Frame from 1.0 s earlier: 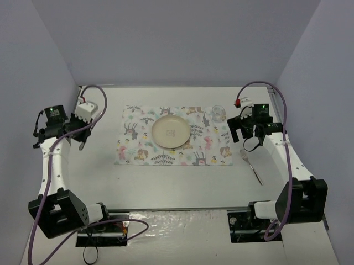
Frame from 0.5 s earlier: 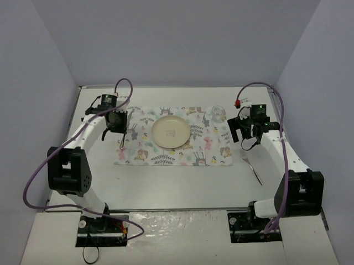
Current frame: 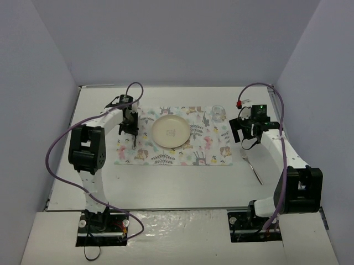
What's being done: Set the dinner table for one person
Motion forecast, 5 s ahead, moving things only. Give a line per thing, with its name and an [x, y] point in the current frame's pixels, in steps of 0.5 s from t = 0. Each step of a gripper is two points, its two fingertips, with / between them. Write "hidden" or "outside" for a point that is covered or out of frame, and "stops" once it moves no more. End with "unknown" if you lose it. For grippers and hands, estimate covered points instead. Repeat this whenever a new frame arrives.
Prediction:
silver fork: [251, 167] [251, 167] [251, 167] [251, 167] [251, 167] [251, 163] [242, 136] [219, 111] [209, 123] [204, 128] [203, 128]
robot's left gripper: [138, 135]/[138, 135] [141, 132]/[141, 132] [140, 132]/[143, 132] [129, 127]/[132, 127] [107, 143]/[110, 143] [103, 143]/[106, 143] stops
robot's right gripper: [236, 137]/[253, 131] [236, 138]/[254, 132] [236, 139]/[254, 133] [239, 141]/[257, 132] [244, 172]/[256, 161] [253, 172]/[253, 172] [249, 128]/[250, 128] [211, 121]/[212, 121] [206, 129]/[207, 129] [203, 134]/[203, 134] [193, 131]/[208, 129]

